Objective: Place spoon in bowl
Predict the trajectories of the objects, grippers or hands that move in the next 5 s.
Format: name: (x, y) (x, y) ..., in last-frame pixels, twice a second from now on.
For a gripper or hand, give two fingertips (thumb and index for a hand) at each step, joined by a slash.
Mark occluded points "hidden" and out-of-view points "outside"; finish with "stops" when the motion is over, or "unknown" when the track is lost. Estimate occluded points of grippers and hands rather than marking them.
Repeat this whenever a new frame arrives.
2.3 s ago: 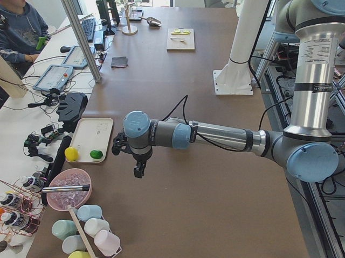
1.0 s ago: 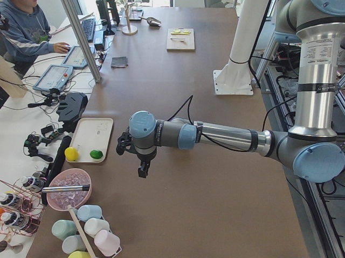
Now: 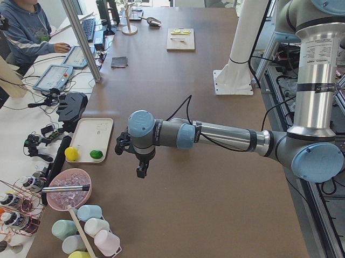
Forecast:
light green bowl: hidden hidden hidden hidden (175, 134) (175, 134) hidden hidden hidden hidden (177, 76)
hand on the left: (67, 45)/(71, 47) (69, 41)/(72, 40) (71, 36)/(74, 33) (82, 31)/(86, 27) (85, 27)/(90, 23) (77, 28)/(81, 25) (73, 35)/(76, 34) (69, 42)/(72, 43) (67, 45)/(71, 47) stops
robot's left gripper: (144, 174)/(150, 156) (141, 175)/(148, 157) (140, 171)/(146, 153) (149, 148)/(154, 133) (160, 143)/(166, 130) (165, 148)/(171, 136) (168, 145)/(171, 140) (170, 135)/(171, 134) (166, 109)/(166, 108) (174, 87)/(174, 86) (178, 83)/(178, 82)
robot's right gripper: (170, 2)/outside (170, 2)/outside (169, 4)/(168, 1) (169, 7)/(167, 5) (168, 9)/(166, 7) (168, 10)/(166, 8) (168, 10)/(166, 8) (166, 12)/(165, 10) (164, 17)/(164, 14) (167, 25)/(167, 22) (172, 34)/(173, 30)

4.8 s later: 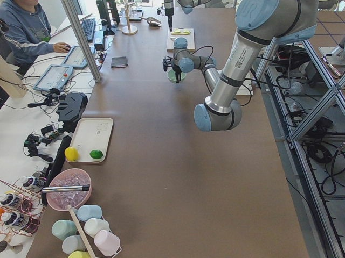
white spoon: (178, 39) (178, 39) (178, 39) (178, 39) (178, 39) (178, 39) (178, 39) (176, 42) (171, 49) hidden hidden
hand on the left: (67, 45)/(71, 47) (65, 45)/(69, 45) (64, 45)/(68, 43) (54, 47)/(57, 47) (41, 50)/(44, 52) outside outside outside outside outside outside
robot's left gripper: (177, 83)/(177, 83) (179, 82)/(179, 81) (179, 81)/(179, 81) (179, 82)/(179, 80) (179, 84)/(178, 76) (179, 83)/(178, 76) (179, 83)/(178, 75) (180, 80)/(180, 72) (176, 89)/(177, 79) (168, 101)/(170, 91) (165, 105)/(168, 95)
robot's right gripper: (170, 31)/(171, 28) (174, 37)/(175, 34) (174, 39)/(175, 35) (175, 39)/(175, 38) (175, 39)/(175, 38) (175, 40)/(176, 37) (175, 39)/(176, 39) (172, 40)/(173, 39) (167, 50)/(168, 49) (169, 61)/(170, 61) (173, 68)/(174, 67)

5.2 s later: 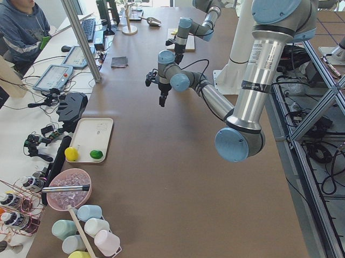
robot's left gripper: (163, 106)/(167, 96) (157, 118)/(162, 106) (151, 140)/(158, 127) (150, 153)/(158, 139) (155, 160)/(162, 144) (153, 164)/(160, 148) (148, 161)/(155, 144) (147, 159)/(153, 142) (144, 160)/(151, 143) (145, 161)/(152, 144) (146, 163)/(153, 146)
robot's right gripper: (174, 69)/(175, 68) (168, 61)/(173, 58) (164, 35)/(167, 32) (167, 16)/(167, 12) (170, 8)/(170, 5) (170, 4)/(170, 1) (170, 4)/(169, 0) (170, 6)/(169, 2) stops

